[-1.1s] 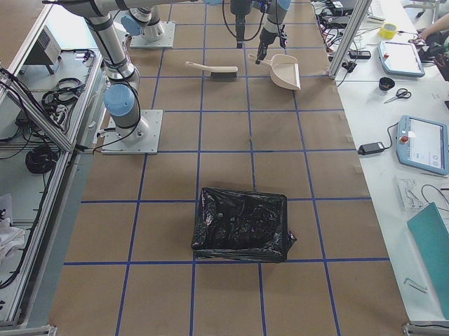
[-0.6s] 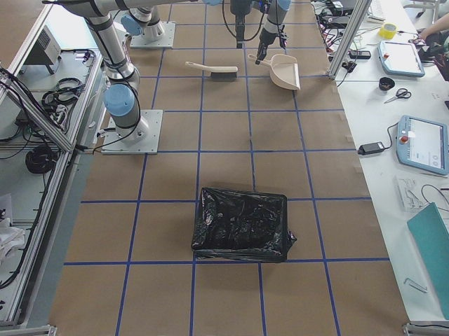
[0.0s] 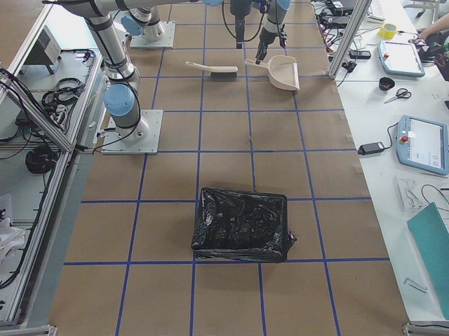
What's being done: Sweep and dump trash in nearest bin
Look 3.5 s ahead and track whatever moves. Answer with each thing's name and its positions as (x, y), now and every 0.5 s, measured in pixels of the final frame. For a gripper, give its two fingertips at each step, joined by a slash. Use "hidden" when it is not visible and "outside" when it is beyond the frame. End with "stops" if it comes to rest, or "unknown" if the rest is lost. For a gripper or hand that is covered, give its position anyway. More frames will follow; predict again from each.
robot's left gripper: (258, 60)/(258, 64) (259, 53)/(259, 61) (261, 36)/(262, 46) (260, 14)/(262, 25) outside/(252, 9) outside outside outside

